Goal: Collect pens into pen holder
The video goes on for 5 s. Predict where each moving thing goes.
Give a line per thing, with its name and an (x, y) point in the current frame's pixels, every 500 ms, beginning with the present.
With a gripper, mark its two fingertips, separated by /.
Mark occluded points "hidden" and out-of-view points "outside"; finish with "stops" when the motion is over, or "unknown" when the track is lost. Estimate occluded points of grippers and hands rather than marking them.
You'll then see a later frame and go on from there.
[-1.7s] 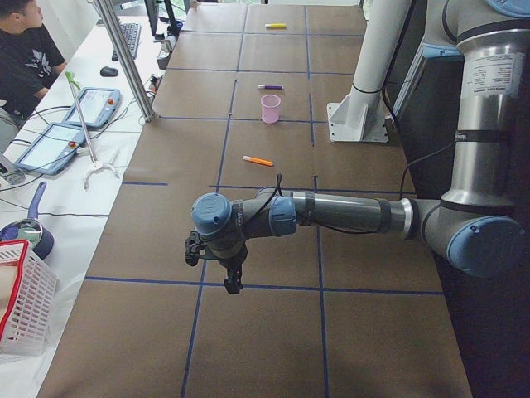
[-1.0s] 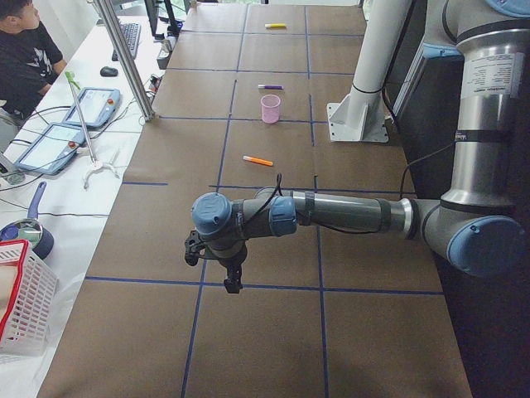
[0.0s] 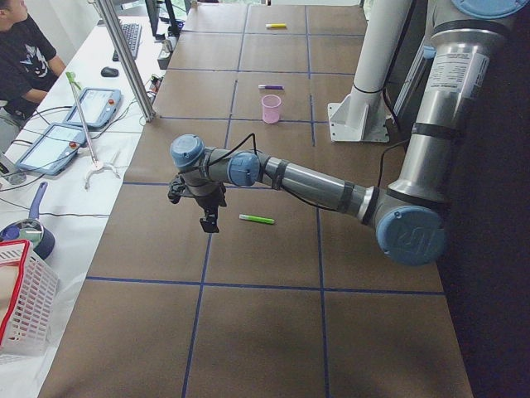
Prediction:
robot's left gripper: (217, 232)/(224, 208) (221, 207)/(228, 186) (226, 204)/(233, 184) (227, 204)/(234, 184) (229, 205)/(236, 185) (235, 212)/(243, 194) (236, 227)/(245, 208) (236, 226)/(244, 208) (241, 227)/(248, 208) stops
robot's right gripper: (267, 8)/(265, 1) (272, 14)/(271, 7) (276, 22)/(274, 15) (275, 29)/(273, 22) stops

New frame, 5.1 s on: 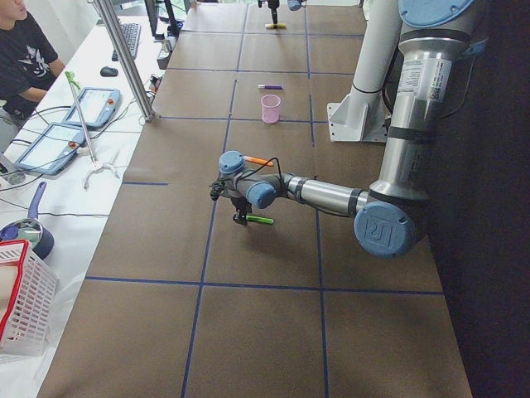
green pen: (256, 219) (256, 220) (249, 204) (241, 188) (239, 156) (237, 123) (239, 96) (255, 89) (264, 89) (266, 96) (269, 103)
robot's left gripper: (244, 225)/(250, 211) (247, 220)/(248, 216) (245, 214)/(247, 211) (233, 190)/(234, 186) (219, 146)/(221, 143) (218, 114)/(220, 111) (228, 90)/(230, 87) (243, 75)/(245, 72) (256, 84)/(258, 81) (257, 93)/(259, 91) (260, 96)/(262, 93)

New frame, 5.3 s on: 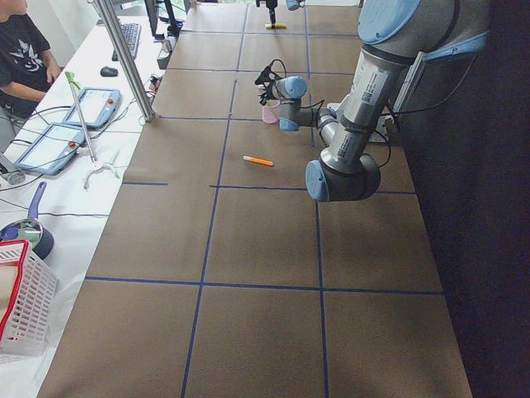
yellow pen: (276, 26) (276, 26) (276, 26) (276, 26) (274, 25) (270, 24) (260, 18) (251, 18) (246, 25) (252, 41) (255, 54)
robot's left gripper: (259, 97)/(264, 91) (257, 98)/(267, 84) (252, 96)/(262, 81) (242, 99)/(251, 83) (233, 104)/(241, 86) (236, 120)/(242, 101) (242, 138)/(248, 121) (243, 151)/(250, 135) (238, 163)/(246, 148) (242, 164)/(249, 149) (244, 166)/(252, 152)
robot's right gripper: (271, 31)/(270, 25) (271, 31)/(270, 25) (271, 32)/(270, 26) (271, 31)/(271, 28) (271, 31)/(271, 29) (266, 29)/(265, 27) (255, 22)/(254, 21) (245, 16)/(244, 15) (240, 26)/(240, 25) (244, 41)/(244, 40) (255, 49)/(254, 48)

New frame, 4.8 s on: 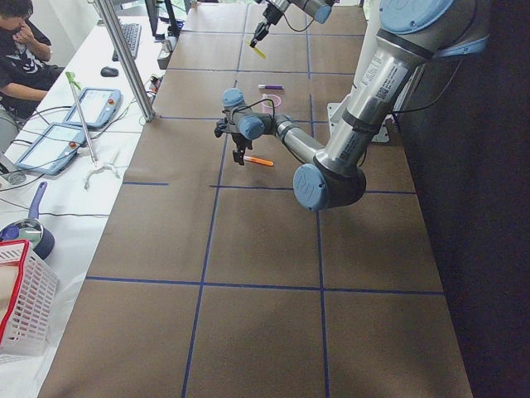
yellow pen: (256, 50) (254, 58) (253, 67) (251, 75) (255, 88) (263, 94) (267, 98) (268, 101) (269, 104) stops
robot's right gripper: (250, 48)/(249, 47) (259, 51)/(259, 50) (258, 63)/(258, 62) (246, 73)/(246, 71) (250, 86)/(250, 85) (260, 96)/(260, 94) (261, 97)/(261, 95) (259, 96)/(258, 91) (258, 91)/(256, 81) (252, 80)/(250, 70) (248, 67)/(246, 57)

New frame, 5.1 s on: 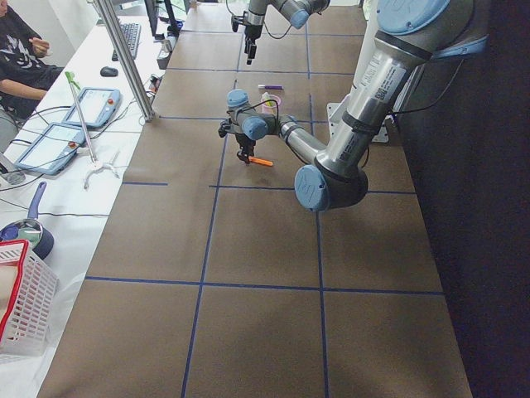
orange pen: (258, 161) (257, 160) (250, 140) (240, 111) (230, 81) (231, 73) (238, 73) (254, 80) (263, 90) (263, 94) (263, 97)
robot's left gripper: (248, 164)/(252, 157) (249, 161)/(251, 159) (238, 141)/(239, 138) (227, 105)/(229, 102) (218, 78)/(220, 75) (218, 69)/(219, 66) (223, 67)/(224, 64) (245, 76)/(246, 72) (255, 85)/(256, 82) (255, 92)/(255, 89) (254, 94)/(255, 91)
robot's right gripper: (247, 65)/(245, 55) (245, 57)/(243, 47) (248, 59)/(245, 49) (255, 76)/(253, 65) (260, 85)/(259, 74) (261, 88)/(260, 77) (260, 92)/(260, 82) stops

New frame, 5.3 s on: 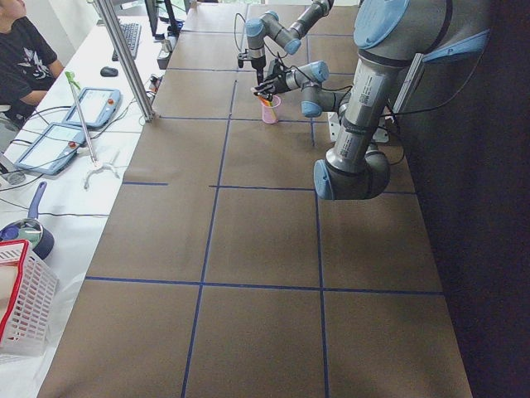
purple pen: hidden hidden hidden hidden hidden (271, 87) (271, 88) (265, 83) (257, 77) (247, 69) (237, 62)
robot's left gripper: (254, 94)/(255, 90) (255, 96)/(259, 81) (256, 93)/(260, 76) (243, 89)/(250, 74) (223, 102)/(229, 84) (200, 112)/(207, 91) (184, 137)/(191, 113) (178, 178)/(188, 153) (178, 243)/(191, 215) (209, 309)/(220, 279) (214, 324)/(226, 294)
robot's right gripper: (260, 92)/(260, 82) (260, 92)/(260, 82) (260, 92)/(260, 82) (261, 92)/(261, 83) (261, 93)/(261, 83) (262, 93)/(262, 86) (262, 91)/(262, 89) (258, 88)/(258, 86) (250, 79)/(250, 77) (240, 72)/(240, 70) (226, 61)/(226, 59)

